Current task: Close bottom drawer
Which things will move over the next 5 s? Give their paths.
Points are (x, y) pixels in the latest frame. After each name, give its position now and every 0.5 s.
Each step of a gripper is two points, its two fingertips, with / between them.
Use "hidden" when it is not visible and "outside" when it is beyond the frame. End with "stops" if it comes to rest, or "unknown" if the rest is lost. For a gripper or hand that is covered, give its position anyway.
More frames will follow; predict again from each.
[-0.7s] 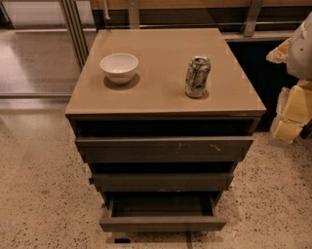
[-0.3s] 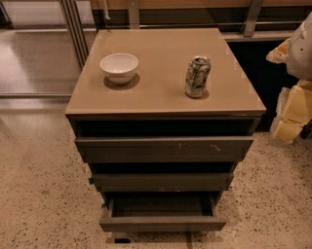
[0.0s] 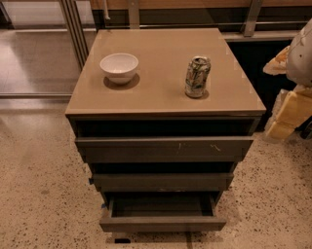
robot gripper with yellow fingers: (264, 71)/(268, 139) (247, 119)/(247, 145) (236, 149)/(235, 157) (230, 167)/(231, 171) (230, 178)/(232, 182) (221, 209)/(223, 213) (213, 224)/(214, 229) (214, 223)/(215, 227) (209, 218)/(211, 223) (203, 214)/(204, 218) (199, 219)/(200, 223)

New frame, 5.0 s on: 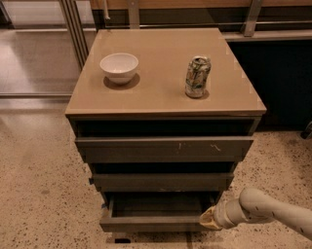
dark gray drawer: (162, 212) (162, 212) (162, 212) (162, 212) (162, 212) (162, 212) (162, 211) (162, 208) (162, 205) (162, 202) (162, 200)
robot gripper with yellow fingers: (199, 219)/(200, 223) (198, 225)/(200, 229) (197, 231)/(198, 235) (196, 232)/(197, 236) (194, 232)/(195, 236) (192, 231)/(192, 235) (191, 227)/(191, 231) (190, 222)/(191, 226) (189, 216)/(190, 220) (189, 212)/(189, 216) (189, 210)/(189, 214)

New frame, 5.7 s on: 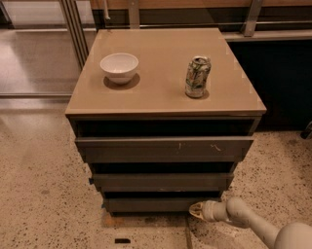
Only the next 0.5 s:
robot gripper with yellow fingers: (190, 208)/(190, 212) (191, 214)/(191, 218)

